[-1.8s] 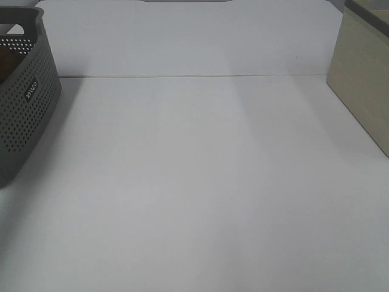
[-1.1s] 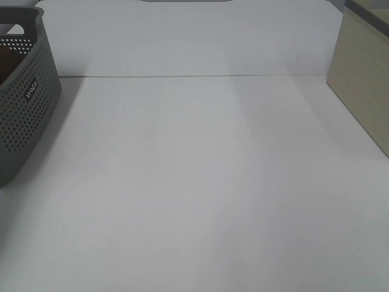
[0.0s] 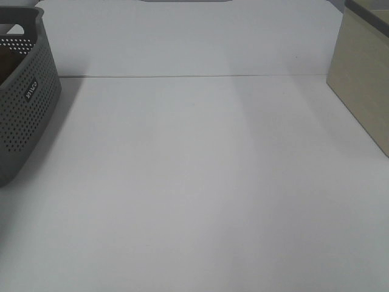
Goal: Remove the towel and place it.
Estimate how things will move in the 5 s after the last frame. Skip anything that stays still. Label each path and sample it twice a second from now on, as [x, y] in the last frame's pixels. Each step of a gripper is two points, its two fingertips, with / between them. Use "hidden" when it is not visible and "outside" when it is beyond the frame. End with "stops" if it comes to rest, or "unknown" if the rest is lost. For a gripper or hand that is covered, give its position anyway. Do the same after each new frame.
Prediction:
brown towel: [7, 63] [7, 63] [7, 63] [11, 44] [45, 42] [84, 50] [99, 64] [101, 66] [104, 64] [106, 65] [109, 66]
right gripper: outside outside outside outside outside [302, 120]/[338, 63] [249, 110]/[269, 63] [191, 101]/[210, 62] [146, 112]/[170, 71] [135, 114]/[156, 80] [141, 106]/[154, 85]

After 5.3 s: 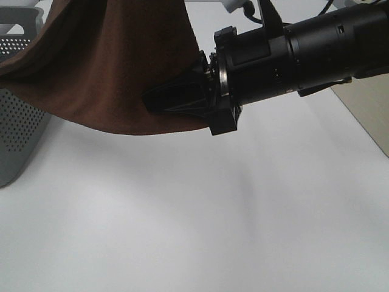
brown towel: [111, 66] [116, 59] [129, 43] [151, 38] [195, 58] [201, 58] [179, 48] [178, 43] [182, 41] [184, 44] [193, 47]
right gripper: [143, 102]/[152, 88] [154, 91]/[157, 86] [197, 55]/[199, 51] [249, 10]/[251, 6] outside outside outside outside outside outside outside

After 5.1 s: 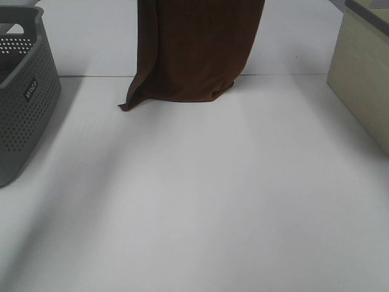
brown towel: [194, 47] [223, 59] [218, 54] [204, 51] [188, 58] [191, 78] [195, 136] [199, 182] [207, 206] [210, 212] [210, 213]
left gripper: outside outside outside outside outside [19, 32]/[26, 29] [32, 118]/[38, 115] [42, 228]/[49, 224] outside outside outside
right gripper: outside outside outside outside outside [351, 33]/[357, 35] [367, 116]/[372, 118] [373, 214]/[379, 217] [368, 279]/[374, 281] outside outside

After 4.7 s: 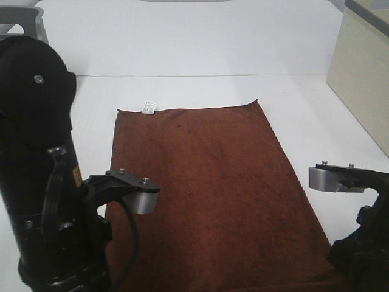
left gripper: outside outside outside outside [90, 153]/[147, 165] [68, 115]/[121, 112] [87, 113]/[133, 105] [100, 124]/[142, 116] [100, 128]/[142, 121] [101, 128]/[142, 121] [126, 126]/[151, 122]
right gripper: outside outside outside outside [289, 116]/[336, 119] [270, 84]/[312, 87] [253, 88]/[288, 92] [253, 98]/[287, 102] [252, 109]/[285, 112] [250, 111]/[281, 113] [241, 113]/[264, 112]

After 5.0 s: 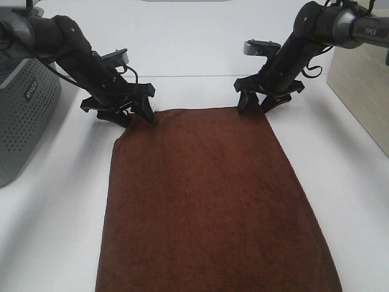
brown towel: [210, 213] [209, 212] [201, 205] [200, 192] [199, 185] [199, 187] [199, 189] [199, 191] [199, 193] stops
left gripper: [126, 126]/[151, 122] [135, 126]/[139, 124] [136, 103]/[140, 100] [145, 74]/[149, 70] [152, 60]/[156, 56] [158, 70]/[161, 66] [159, 76]/[162, 72] [159, 81]/[162, 76] [152, 79]/[161, 74] [149, 81]/[161, 73] [140, 39]/[155, 41]
right gripper: [241, 113]/[264, 112] [253, 114]/[256, 114] [252, 106]/[255, 106] [243, 70]/[245, 73] [237, 50]/[239, 54] [237, 53]/[238, 58] [236, 60]/[238, 64] [235, 66]/[237, 71] [236, 68]/[244, 75] [237, 67]/[248, 77] [250, 27]/[286, 27]

